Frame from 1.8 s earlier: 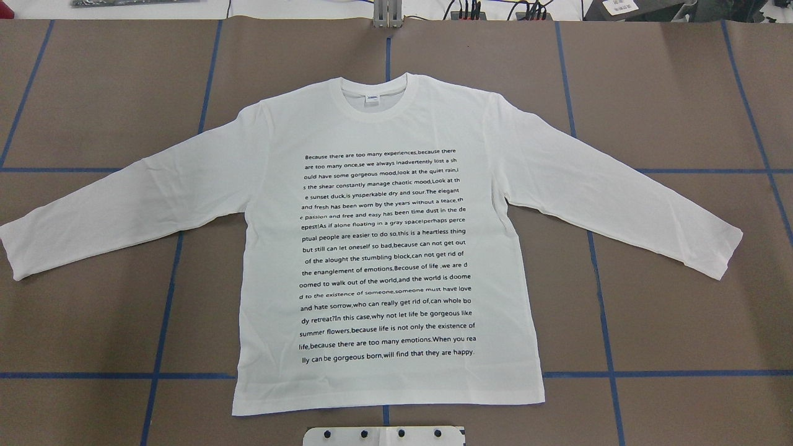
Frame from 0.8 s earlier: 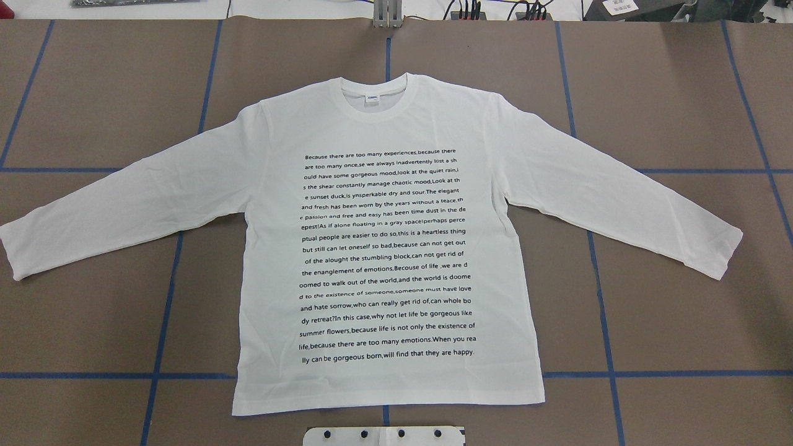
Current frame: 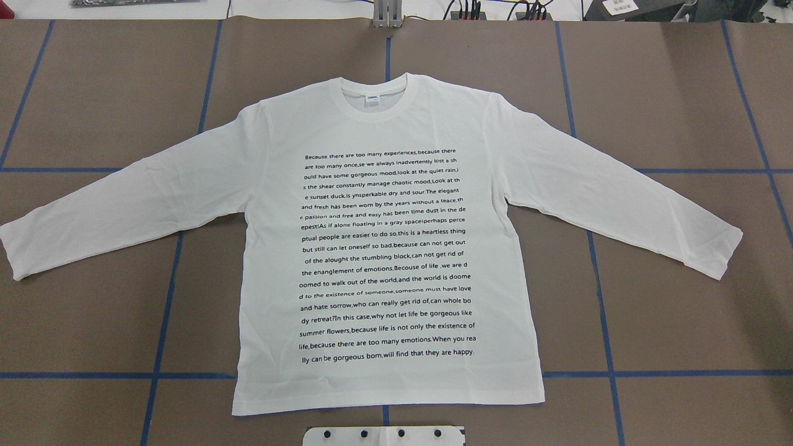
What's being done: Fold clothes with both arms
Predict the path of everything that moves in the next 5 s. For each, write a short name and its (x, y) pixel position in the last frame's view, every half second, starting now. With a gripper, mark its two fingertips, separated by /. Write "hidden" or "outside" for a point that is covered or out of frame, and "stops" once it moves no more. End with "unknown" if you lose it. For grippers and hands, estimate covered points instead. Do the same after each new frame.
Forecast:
white long-sleeve printed shirt: (378, 234) (378, 234) (378, 234) (378, 234) (378, 234) (378, 234) (376, 233) (373, 232) (365, 234) (357, 237) (353, 240)
robot's right gripper: outside (753, 223)/outside (712, 246)/(751, 247) (706, 258)/(738, 259) (707, 262)/(734, 263) (714, 263)/(715, 263) (713, 231)/(715, 231) (659, 145)/(660, 145) (547, 85)/(548, 85) (418, 67)/(419, 67) (332, 109)/(334, 110)

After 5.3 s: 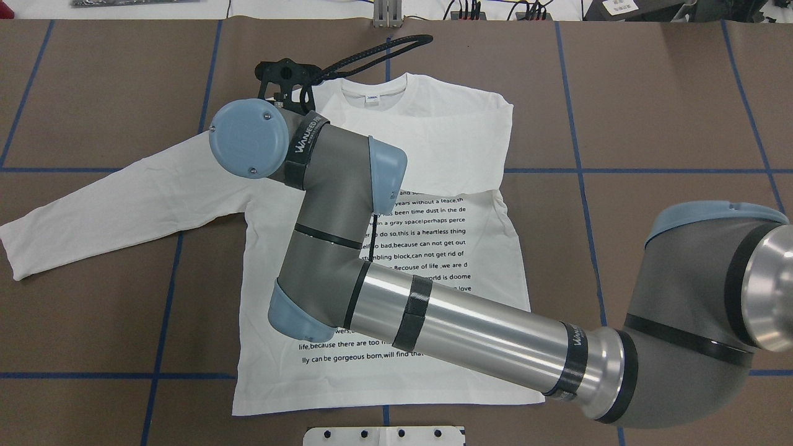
robot's left gripper: outside outside outside outside outside/(18, 186) outside/(21, 234) outside/(32, 268) (7, 261)/(40, 276) (25, 270)/(27, 270) (34, 244)/(34, 244) (85, 162)/(85, 162)
robot's right gripper: (311, 141)/(312, 141) (288, 149)/(316, 152) (320, 96)/(369, 106) (447, 50)/(497, 54) (613, 33)/(663, 27) (692, 50)/(741, 42) (699, 55)/(749, 46) (702, 57)/(751, 49) (702, 58)/(752, 49) stops

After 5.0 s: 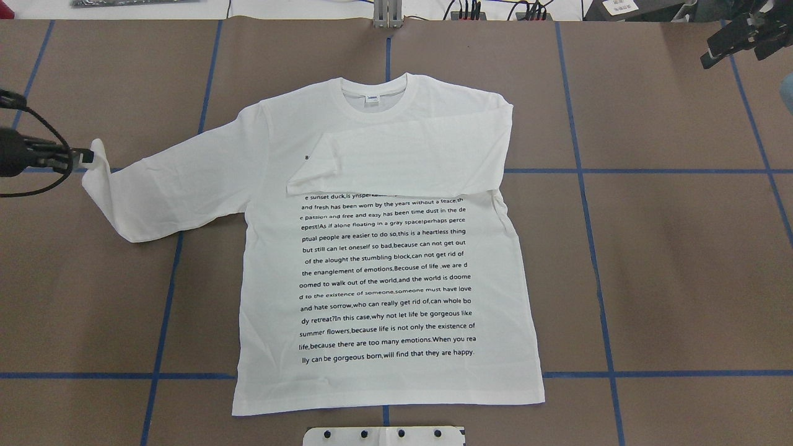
white long-sleeve printed shirt: (362, 238) (370, 237) (377, 240) (382, 242) stops
robot's left gripper: (91, 157)/(91, 157) (173, 99)/(173, 99) (282, 82)/(282, 82) (376, 100)/(376, 100) (433, 172)/(433, 172) (461, 201)/(468, 201) (416, 179)/(456, 184) (301, 129)/(345, 145) (197, 92)/(237, 120) (182, 88)/(221, 118) (181, 88)/(220, 118)
robot's right gripper: (705, 63)/(754, 55) (708, 68)/(757, 60) (709, 70)/(759, 62) (709, 70)/(759, 62) (712, 73)/(761, 65) (713, 75)/(762, 67) (690, 74)/(739, 67) (588, 91)/(637, 86) (484, 144)/(533, 143) (426, 164)/(472, 164) (405, 178)/(448, 177)

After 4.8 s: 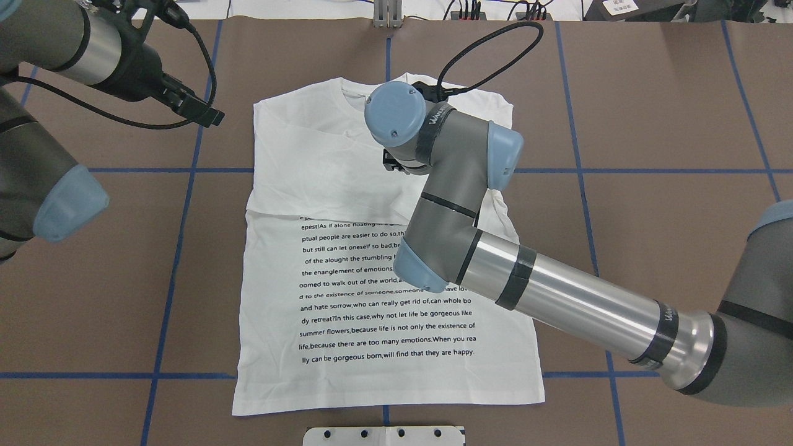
robot's left gripper: (181, 88)/(220, 118) (180, 89)/(220, 118) (180, 89)/(219, 119) (176, 93)/(215, 123) (175, 94)/(214, 124) (176, 94)/(215, 124) (176, 95)/(215, 125) (177, 96)/(216, 125) (167, 115)/(211, 137) (186, 225)/(235, 234) (217, 331)/(268, 331)
robot's right gripper: (411, 170)/(455, 169) (405, 186)/(446, 183) (405, 183)/(446, 181) (404, 181)/(446, 178) (408, 182)/(450, 178) (424, 182)/(464, 174) (478, 171)/(518, 153) (494, 142)/(535, 120) (509, 157)/(558, 143) (538, 222)/(592, 221) (539, 293)/(591, 295)

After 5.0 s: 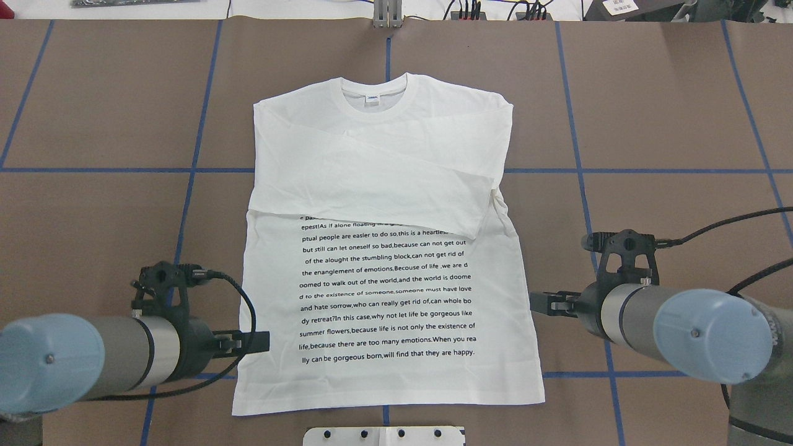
robot's left gripper: (218, 340)/(268, 338) (217, 389)/(266, 386) (221, 398)/(260, 396) (226, 412)/(259, 411) (240, 413)/(254, 412) (251, 408)/(253, 408) (260, 400)/(262, 400) (260, 385)/(262, 385) (261, 381)/(262, 381) stops
robot's right gripper: (538, 297)/(591, 299) (533, 323)/(586, 324) (532, 327)/(585, 328) (533, 328)/(586, 329) (534, 329)/(587, 329) (535, 331)/(587, 332) (532, 352)/(584, 357) (529, 376)/(564, 379) (527, 387)/(560, 389) (519, 392)/(547, 394) (519, 391)/(546, 392)

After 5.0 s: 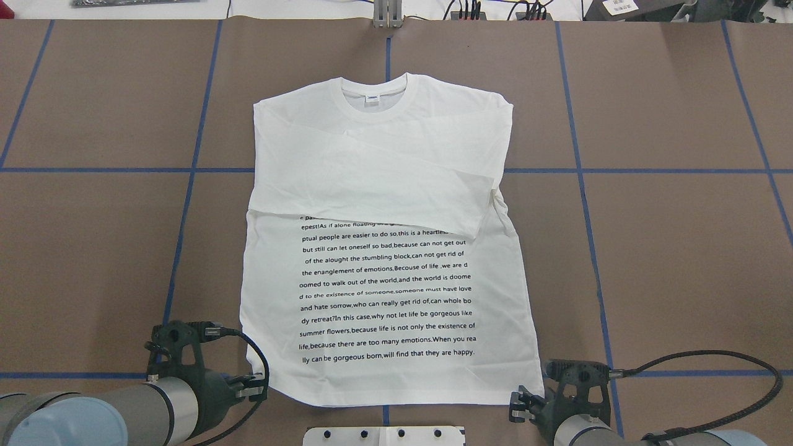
white long-sleeve printed shirt: (385, 245) (391, 254) (396, 262) (402, 272) (402, 248) (399, 215) (398, 208) stops
robot's left gripper: (260, 378)/(261, 378) (260, 378)/(262, 378) (256, 383)/(258, 383) (212, 419)/(213, 419) (252, 295)/(253, 295) (239, 178)/(241, 178) (256, 145)/(258, 145) (280, 136)/(281, 136) (281, 137)/(283, 137) (281, 137)/(282, 137) (252, 138)/(285, 144)
robot's right gripper: (520, 390)/(546, 392) (526, 390)/(535, 391) (553, 386)/(555, 386) (614, 400)/(616, 400) (593, 308)/(596, 308) (565, 205)/(567, 205) (526, 147)/(528, 148) (510, 127)/(511, 127) (514, 126)/(516, 126) (518, 125)/(524, 125) (501, 119)/(537, 118)

